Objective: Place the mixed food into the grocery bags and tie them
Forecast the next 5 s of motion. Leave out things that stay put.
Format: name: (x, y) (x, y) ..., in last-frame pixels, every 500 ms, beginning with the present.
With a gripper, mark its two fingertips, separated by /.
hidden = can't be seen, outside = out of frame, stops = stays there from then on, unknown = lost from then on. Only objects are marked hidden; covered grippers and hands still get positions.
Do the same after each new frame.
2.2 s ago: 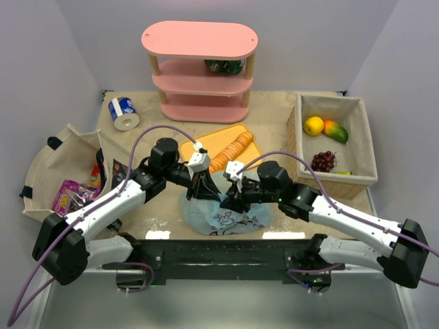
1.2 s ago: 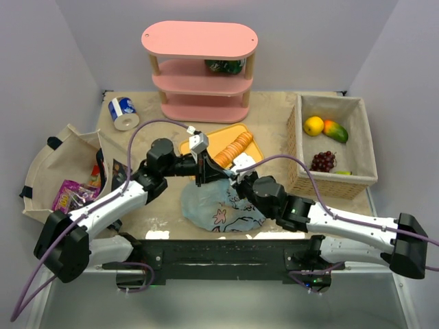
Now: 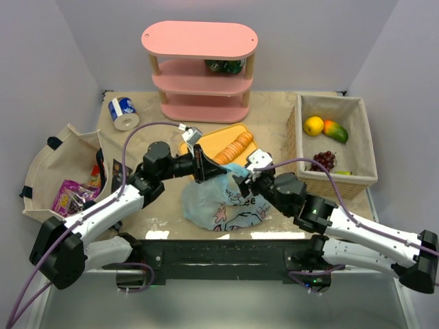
robot's left gripper: (226, 170)/(226, 170) (225, 172)/(225, 172) (224, 172)/(224, 172) (224, 173)/(224, 173) (224, 174)/(224, 174) (226, 181)/(226, 181) (227, 182)/(228, 186) (228, 181)/(228, 185) (228, 180)/(228, 180) (227, 179)/(227, 179) (228, 184)/(228, 184)
robot's right gripper: (233, 175)/(249, 161) (241, 178)/(253, 167) (230, 189)/(243, 182) (233, 185)/(246, 177) (235, 182)/(235, 182) (227, 192)/(227, 192) (228, 190)/(228, 190) (228, 190)/(228, 189) (224, 196)/(233, 190) (236, 198)/(249, 192) (236, 182)/(246, 183)

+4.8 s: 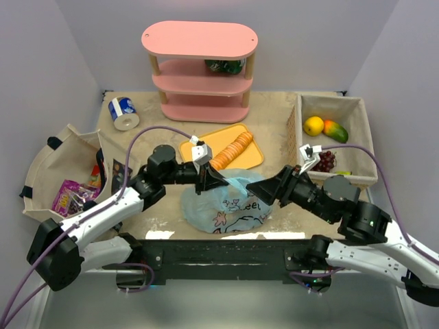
robot's left gripper: (228, 182)/(228, 182) (229, 185)/(229, 185) (230, 187)/(230, 187) (231, 190)/(231, 190) (230, 190)/(230, 190) (233, 193)/(233, 193) (233, 194)/(233, 194) (227, 172)/(232, 195) (226, 172)/(229, 185) (218, 183)/(222, 192) (225, 177)/(226, 184)
robot's right gripper: (246, 185)/(255, 183) (226, 187)/(237, 191) (228, 185)/(238, 190) (227, 184)/(236, 189) (227, 184)/(233, 190) (231, 182)/(235, 189) (231, 184)/(231, 185) stops

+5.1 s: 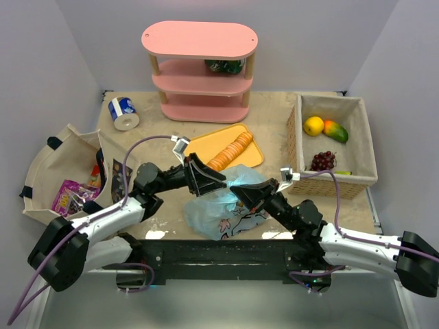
robot's left gripper: (225, 177)/(226, 184) (230, 183)/(231, 186) (230, 183)/(230, 185) (230, 183)/(230, 183) (230, 185)/(230, 185) (230, 185)/(230, 185) (231, 184)/(231, 184) (231, 184)/(231, 184) (230, 184)/(230, 184) (229, 180)/(229, 180) (211, 161)/(211, 161)
robot's right gripper: (231, 187)/(231, 187) (229, 189)/(229, 188) (231, 188)/(231, 188) (229, 188)/(231, 186) (232, 192)/(241, 185) (245, 195)/(250, 191) (227, 212)/(231, 209) (222, 215)/(228, 212) (219, 209)/(224, 208) (229, 207)/(229, 207) (251, 201)/(251, 201)

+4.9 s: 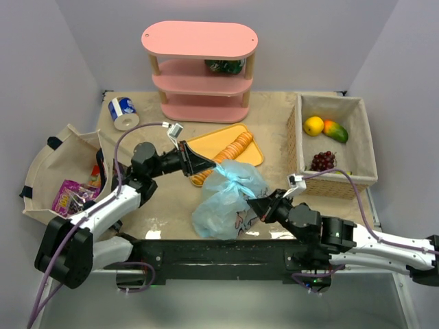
light blue plastic bag: (228, 199) (232, 195) (229, 196) (228, 196) (227, 196) (227, 199) (227, 202) (230, 204) (231, 206) (146, 163) (55, 117)
robot's left gripper: (214, 162)/(214, 162) (193, 156)/(193, 156) (183, 159)/(183, 159) (180, 161)/(180, 161) (178, 161)/(178, 161) (177, 155)/(186, 159) (204, 164)/(222, 181) (213, 182)/(230, 199) (227, 195)/(227, 195) (176, 100)/(176, 100) (43, 86)/(43, 86)
robot's right gripper: (248, 201)/(249, 201) (263, 198)/(263, 198) (275, 197)/(275, 197) (278, 198)/(278, 198) (279, 198)/(279, 198) (280, 197)/(286, 198) (265, 197)/(287, 195) (264, 199)/(286, 196) (265, 198)/(287, 196) (269, 197)/(290, 196) (268, 197)/(290, 196)

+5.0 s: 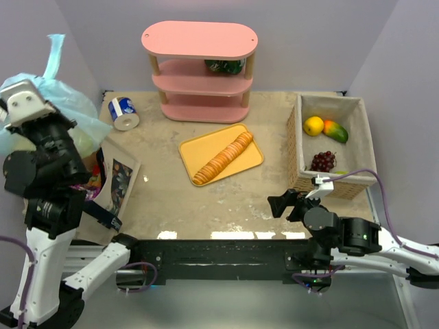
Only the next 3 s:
light blue plastic bag: (47, 113) (67, 130) (29, 152) (45, 153) (59, 170) stops
robot's left gripper: (38, 90)/(38, 90) (51, 115)/(51, 115) (30, 128)/(30, 128) (44, 130)/(45, 130) (53, 134)/(86, 123) (114, 110)/(145, 112) (159, 121)/(184, 130)
robot's right gripper: (268, 197)/(290, 196) (268, 197)/(289, 196) (267, 199)/(288, 196) (266, 199)/(288, 196) (265, 199)/(287, 197) (247, 195)/(272, 188) (263, 139)/(288, 139)

